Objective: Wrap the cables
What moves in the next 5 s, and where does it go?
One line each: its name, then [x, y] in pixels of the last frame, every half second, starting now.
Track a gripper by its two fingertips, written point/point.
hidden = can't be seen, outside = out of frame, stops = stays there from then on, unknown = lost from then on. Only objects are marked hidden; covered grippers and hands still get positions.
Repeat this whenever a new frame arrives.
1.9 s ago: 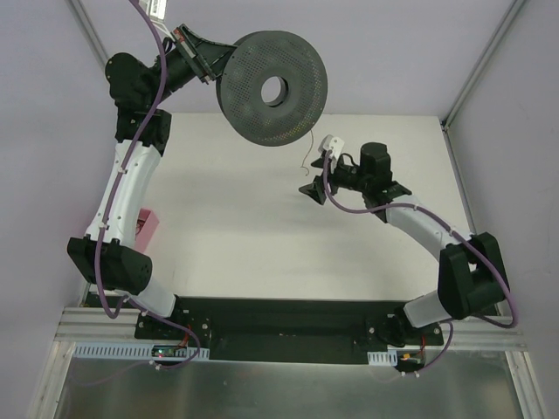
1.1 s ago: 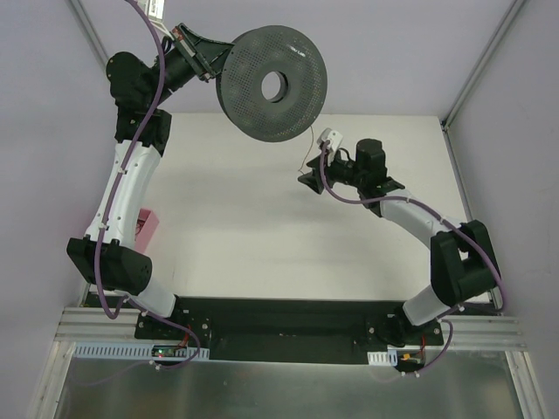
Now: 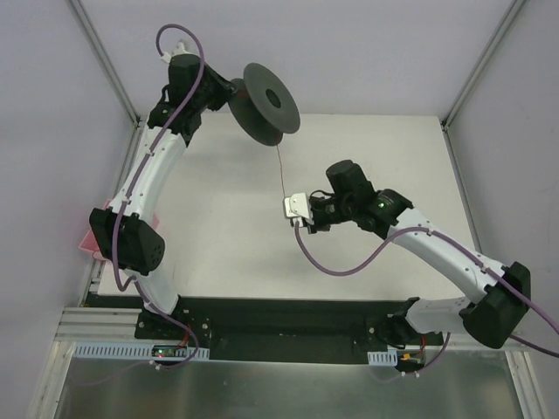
dark grey spool: [264, 104] [280, 148] [285, 182] [292, 198] [297, 202] [295, 185] [287, 155] [278, 133] [273, 123] [277, 124] [280, 126]
thin red wire: [279, 157] [279, 175] [282, 176] [287, 171] [294, 166] [296, 158] [291, 150] [282, 139] [275, 130] [278, 131] [280, 133]
robot's left gripper: [236, 87]/[237, 86] [262, 125]/[264, 124] [275, 161]/[276, 161] [287, 165]/[288, 165] [296, 171]/[297, 172] [285, 152]/[285, 153] [264, 124]/[264, 124] [250, 117]/[250, 116] [250, 118]/[250, 116] [254, 122]/[254, 120] [258, 122]/[258, 120]
robot's right gripper: [291, 224]/[291, 224] [285, 201]/[285, 200] [293, 172]/[293, 172] [299, 141]/[299, 141] [303, 126]/[303, 126] [329, 131]/[329, 131] [331, 142]/[331, 142] [310, 139]/[310, 138] [288, 138]/[288, 138] stops

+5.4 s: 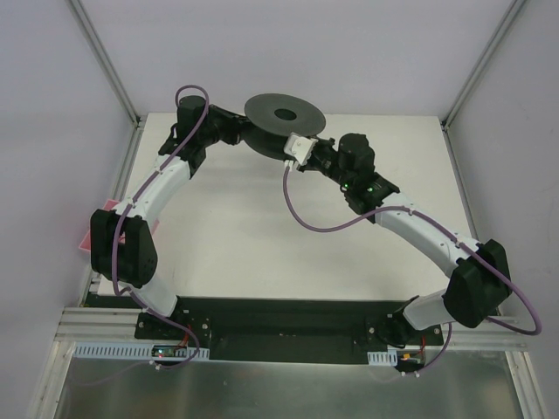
thin red wire: [281, 134] [282, 133] [282, 133] [284, 133] [286, 132] [287, 134] [285, 136] [277, 139] [266, 146] [258, 152] [254, 156]
robot's left gripper: [260, 121]/[260, 120] [260, 121]/[260, 120] [260, 120]/[261, 119] [263, 120]/[263, 119] [264, 122]/[264, 121] [267, 125]/[267, 124] [267, 145]/[267, 144] [274, 147]/[280, 131] [258, 163]/[265, 143] [253, 163]/[261, 140] [240, 165]/[258, 149]
robot's right gripper: [293, 138]/[293, 138] [293, 138]/[293, 138] [294, 138]/[294, 138] [296, 137]/[296, 137] [297, 138]/[297, 138] [301, 138]/[301, 138] [298, 152]/[298, 152] [298, 133]/[298, 133] [298, 138]/[299, 135] [308, 160]/[310, 151] [326, 157]/[336, 137]

